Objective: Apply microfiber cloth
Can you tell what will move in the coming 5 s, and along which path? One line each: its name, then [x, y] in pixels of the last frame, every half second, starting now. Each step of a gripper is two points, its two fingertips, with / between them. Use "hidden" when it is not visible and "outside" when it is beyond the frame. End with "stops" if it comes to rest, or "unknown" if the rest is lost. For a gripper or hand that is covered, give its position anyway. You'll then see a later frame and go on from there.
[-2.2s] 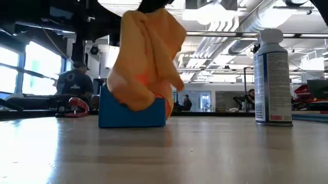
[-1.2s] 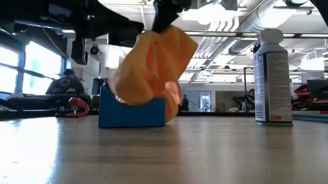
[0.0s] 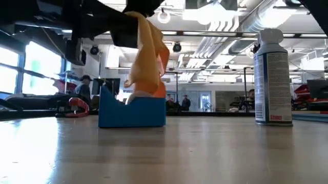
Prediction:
orange microfiber cloth: [148, 56] [147, 64] [144, 59] [150, 63] [154, 63] [157, 68] [165, 91] [171, 109] [168, 102] [164, 95] [161, 84]
black smartphone: [126, 32] [126, 30] [126, 26] [127, 27] [128, 24] [127, 22] [127, 25] [126, 28] [123, 31] [120, 34] [118, 37]
left gripper: [131, 23]/[132, 19] [128, 23]/[129, 19] [127, 19]/[128, 15] [126, 20]/[128, 15] [126, 15]/[128, 10] [126, 14]/[127, 9] [126, 17]/[127, 11] [126, 20]/[127, 14] [122, 21]/[124, 16] [119, 23]/[120, 17] [117, 25]/[118, 19]
right gripper: [125, 15]/[129, 17] [124, 13]/[127, 15] [119, 7]/[123, 9] [132, 11]/[136, 13] [146, 17]/[150, 19] [153, 23]/[156, 25] [154, 27]/[157, 29] [156, 32]/[158, 34] [160, 45]/[163, 46] [164, 58]/[167, 58] [164, 59]/[167, 59]

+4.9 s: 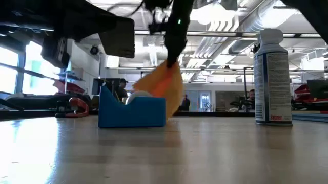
orange microfiber cloth: [161, 90] [158, 62] [153, 48] [146, 53] [143, 54] [142, 57] [129, 58] [120, 58] [119, 57] [118, 60] [121, 71]
black smartphone: [117, 37] [121, 37] [121, 33] [118, 23] [117, 15] [117, 9] [120, 14] [121, 15] [118, 12] stops
left gripper: [116, 25]/[117, 19] [121, 25]/[122, 19] [122, 19]/[123, 14] [117, 9]/[118, 5] [116, 4]/[117, 2] [115, 0]/[117, 0] [119, 1]/[121, 0] [120, 2]/[121, 0] [118, 1]/[119, 0] stops
right gripper: [168, 68]/[171, 68] [148, 25]/[151, 25] [137, 5]/[141, 6] [139, 15]/[143, 18] [142, 19]/[145, 22] [142, 21]/[145, 24] [123, 20]/[126, 23] [115, 23]/[119, 25] [114, 22]/[118, 24] [115, 22]/[119, 25] [119, 26]/[122, 28]

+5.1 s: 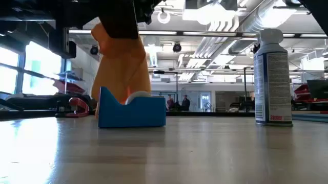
orange microfiber cloth: [121, 73] [123, 74] [124, 74] [128, 73] [135, 72] [139, 75] [142, 73] [145, 70] [149, 70] [163, 83] [182, 91]
black smartphone: [117, 13] [116, 13] [116, 12] [117, 15] [118, 20] [117, 18] [119, 23] [119, 33] [115, 45] [117, 64] [116, 79]
left gripper: [115, 0]/[117, 0] [114, 0]/[116, 0] [113, 0]/[115, 0] [114, 3]/[115, 1] [115, 8]/[117, 3] [114, 5]/[116, 1] [117, 11]/[118, 6] [118, 19]/[119, 14] [113, 28]/[114, 24] [115, 44]/[116, 40] [119, 61]/[121, 57]
right gripper: [119, 27]/[123, 29] [123, 26]/[126, 28] [126, 25]/[130, 27] [126, 24]/[130, 26] [125, 24]/[128, 27] [136, 28]/[139, 30] [133, 23]/[136, 25] [134, 20]/[137, 21] [147, 22]/[150, 24] [165, 36]/[168, 37] [173, 55]/[175, 56]

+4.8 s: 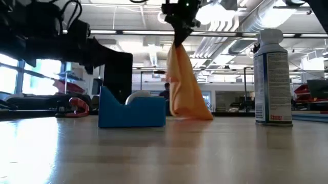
orange microfiber cloth: [186, 89] [177, 94] [198, 100] [219, 107] [213, 107] stops
black smartphone: [117, 78] [115, 82] [117, 79] [119, 75] [121, 73] [122, 71] hidden hidden hidden hidden hidden
left gripper: [119, 59]/[121, 55] [118, 63]/[120, 60] [120, 61]/[121, 58] [121, 59]/[122, 56] [123, 55]/[124, 52] [122, 51]/[123, 48] [117, 65]/[123, 60] [110, 90]/[124, 84] [105, 110]/[126, 103] [106, 107]/[125, 99] [105, 113]/[121, 103]
right gripper: [175, 47]/[177, 48] [170, 68]/[173, 68] [196, 74]/[200, 75] [223, 80]/[227, 82] [201, 79]/[204, 80] [175, 63]/[178, 65] [163, 59]/[166, 61] [153, 64]/[156, 65] [146, 68]/[149, 69] [156, 62]/[160, 64] [176, 53]/[181, 56]

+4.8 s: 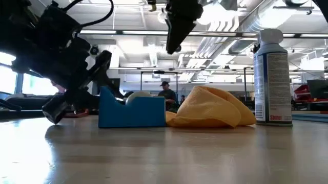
white spray can: [273, 78] [273, 78] [273, 78] [273, 78] [273, 78] [269, 78] [253, 77] stops
left gripper: [105, 106]/[125, 98] [104, 123]/[117, 111] [97, 106]/[111, 96] [105, 49]/[112, 46] [117, 39]/[122, 33] [120, 41]/[124, 36] [120, 40]/[123, 35] [115, 39]/[119, 35] [101, 49]/[108, 44] [96, 54]/[101, 48] [97, 57]/[99, 51]
right gripper: [167, 52]/[171, 55] [190, 54]/[197, 58] [176, 16]/[179, 17] [227, 20]/[231, 21] [282, 48]/[288, 51] [275, 72]/[286, 75] [259, 70]/[271, 73] [261, 60]/[274, 64] [264, 34]/[279, 46] [262, 30]/[274, 41] [256, 40]/[262, 43]

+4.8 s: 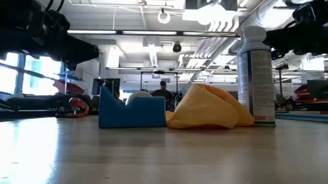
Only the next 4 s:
left gripper: [96, 57]/[99, 50] [97, 58]/[99, 52] [93, 58]/[96, 55] [77, 41]/[81, 37] [76, 37]/[81, 32] stops

